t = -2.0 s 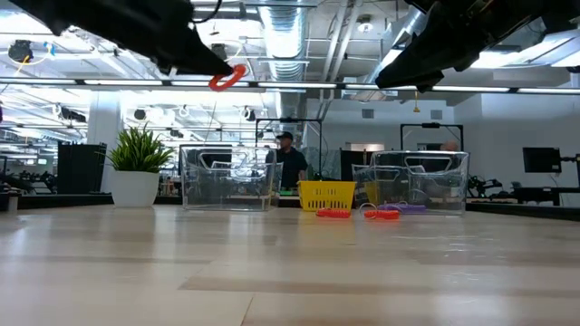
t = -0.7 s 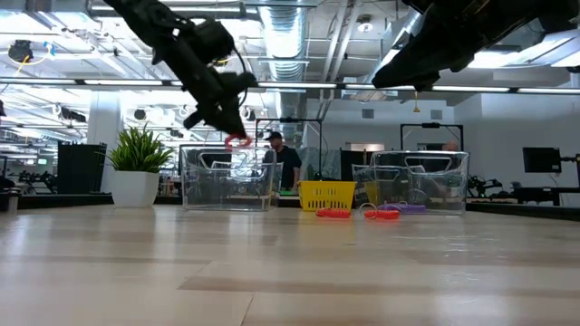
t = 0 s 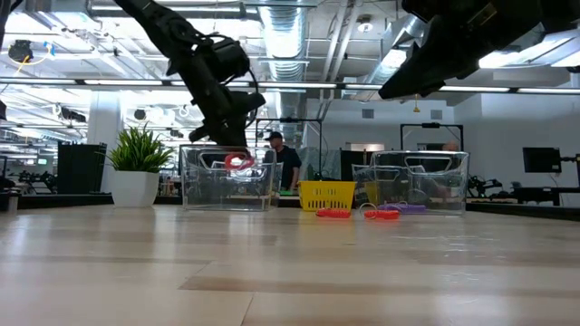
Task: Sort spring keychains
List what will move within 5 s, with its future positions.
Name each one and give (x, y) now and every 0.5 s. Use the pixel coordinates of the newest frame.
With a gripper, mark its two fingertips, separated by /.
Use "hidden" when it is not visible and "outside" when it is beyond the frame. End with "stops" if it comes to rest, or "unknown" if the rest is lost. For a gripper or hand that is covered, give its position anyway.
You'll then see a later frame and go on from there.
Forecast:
orange spring keychain: (239, 161) (239, 164) (239, 166) (239, 171) (242, 183) (241, 189) (243, 199) (244, 205) stops
robot's left gripper: (241, 158)/(243, 157) (243, 157)/(245, 156) (241, 163)/(243, 163) (240, 168)/(242, 168) (245, 177)/(247, 176) (243, 176)/(248, 176) (246, 156)/(251, 155) (234, 75)/(235, 69) (197, 100)/(193, 95) stops
robot's right gripper: (384, 93)/(380, 96) (384, 92)/(380, 96) (383, 92)/(380, 96) (383, 92)/(380, 96) (384, 92)/(380, 96) (384, 92)/(380, 96) (384, 92)/(380, 96) (384, 92)/(381, 96) (378, 83)/(375, 88) (376, 83)/(374, 88) (366, 168)/(367, 167)

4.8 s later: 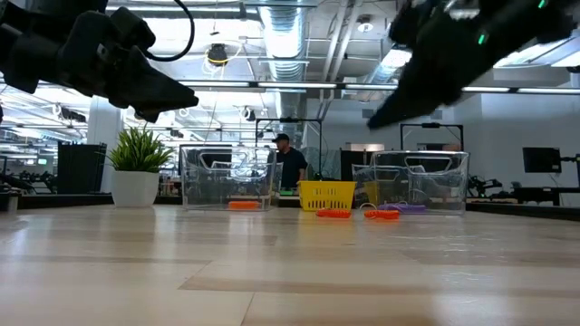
orange spring keychain: (382, 214) (382, 214) (382, 214) (382, 214) (400, 215) (400, 215) (400, 215) (399, 214) (398, 212) (396, 209) (368, 172)
robot's right gripper: (368, 125)/(368, 127) (362, 180)/(364, 180) (369, 214)/(370, 212) (367, 214)/(369, 212) (371, 215)/(371, 215) (372, 184)/(372, 184) (395, 200)/(395, 200) (390, 220)/(393, 216) (393, 224)/(393, 224) (396, 220)/(396, 219) (357, 172)/(357, 172)

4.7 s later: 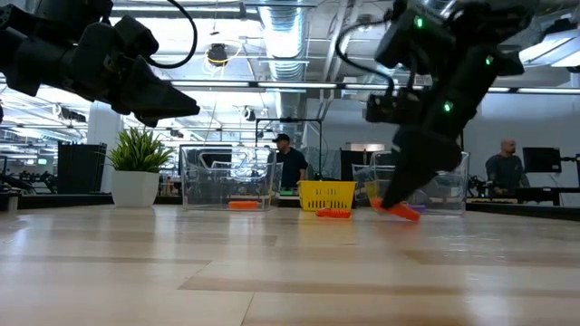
orange spring keychain: (395, 208) (350, 147) (305, 86) (293, 62) (286, 42) (279, 23) (268, 22) (261, 13) (238, 34) (235, 36) (243, 34)
robot's left gripper: (198, 111)/(195, 106) (199, 108)/(196, 102) (201, 86)/(196, 79) (232, 92)/(228, 84) (248, 53)/(238, 41) (253, 57)/(244, 46) (253, 54)/(244, 49) (257, 59)/(249, 54) (257, 60)/(249, 54) (251, 59)/(241, 52) (226, 56)/(210, 47)
robot's right gripper: (386, 209)/(386, 209) (338, 142)/(338, 142) (297, 76)/(297, 76) (281, 41)/(281, 41) (280, 33)/(280, 33) (273, 1)/(273, 2) (263, 2)/(263, 3) outside (230, 15)/(230, 16) (235, 26)/(235, 27) (245, 17)/(245, 18)

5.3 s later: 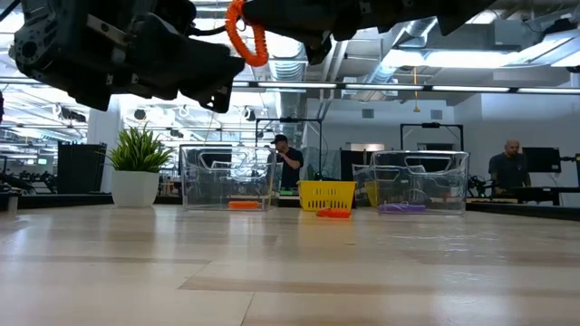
orange spring keychain: (247, 33) (246, 34) (245, 35) (245, 36) (246, 37) (248, 38) (249, 40) (249, 44) (251, 50) (259, 72) (263, 94)
robot's left gripper: (240, 63)/(227, 54) (250, 69)/(239, 62) (249, 67)/(238, 60) (247, 53)/(236, 43) (252, 56)/(245, 50) (250, 55)/(247, 52) (250, 55)/(247, 52) (250, 56)/(247, 53) (250, 56)/(247, 53) (255, 67)/(252, 65) (262, 107)/(262, 106)
robot's right gripper: (245, 18)/(245, 18) (245, 17)/(245, 18) (246, 21)/(246, 22) (246, 22)/(246, 23) (246, 22)/(246, 23) (246, 20)/(245, 25) (246, 19)/(245, 26) (249, 29)/(248, 35) (249, 30)/(249, 37) (251, 32)/(250, 50) (276, 72)/(279, 83)

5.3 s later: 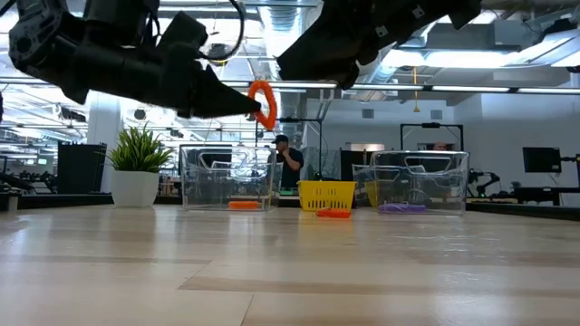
orange spring keychain: (262, 105) (226, 76) (230, 115) (222, 153) (215, 190) (217, 205) stops
orange spring keychain: (333, 213) (333, 213) (333, 213) (333, 213) (333, 213) (333, 213) (333, 213) (333, 213) (333, 213) (331, 212) (279, 148)
robot's left gripper: (260, 108)/(260, 107) (220, 79)/(222, 79) (223, 116)/(225, 116) (222, 126)/(224, 125) (218, 126)/(224, 125) (214, 134)/(223, 132) (226, 111)/(228, 110) (228, 91)/(225, 86) stops
robot's right gripper: (279, 66)/(280, 76) (273, 58)/(275, 68) (274, 58)/(275, 68) (274, 59)/(275, 69) (274, 59)/(276, 69) (282, 76)/(283, 85) (324, 155)/(329, 154) (330, 211)/(336, 207) (331, 228)/(336, 225) (325, 220)/(327, 219) (255, 129)/(256, 129)

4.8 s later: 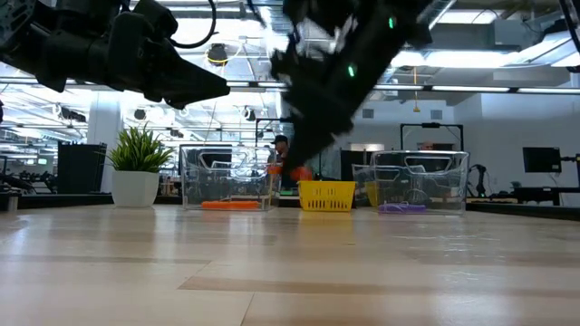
orange spring keychain: (290, 171) (262, 114) (239, 67) (236, 63) (232, 59) (232, 54) (232, 54) (230, 50) (228, 48) stops
robot's left gripper: (229, 90)/(225, 85) (228, 87)/(223, 81) (222, 78)/(212, 70) (232, 101)/(222, 98) (254, 110)/(245, 112) (243, 55)/(235, 58) (240, 52)/(231, 55) (235, 44)/(222, 46) (231, 45)/(225, 46) (228, 39)/(222, 39) (227, 37)/(223, 37)
robot's right gripper: (285, 179)/(286, 178) (235, 74)/(236, 74) (233, 69)/(234, 69) (227, 62)/(229, 62) stops

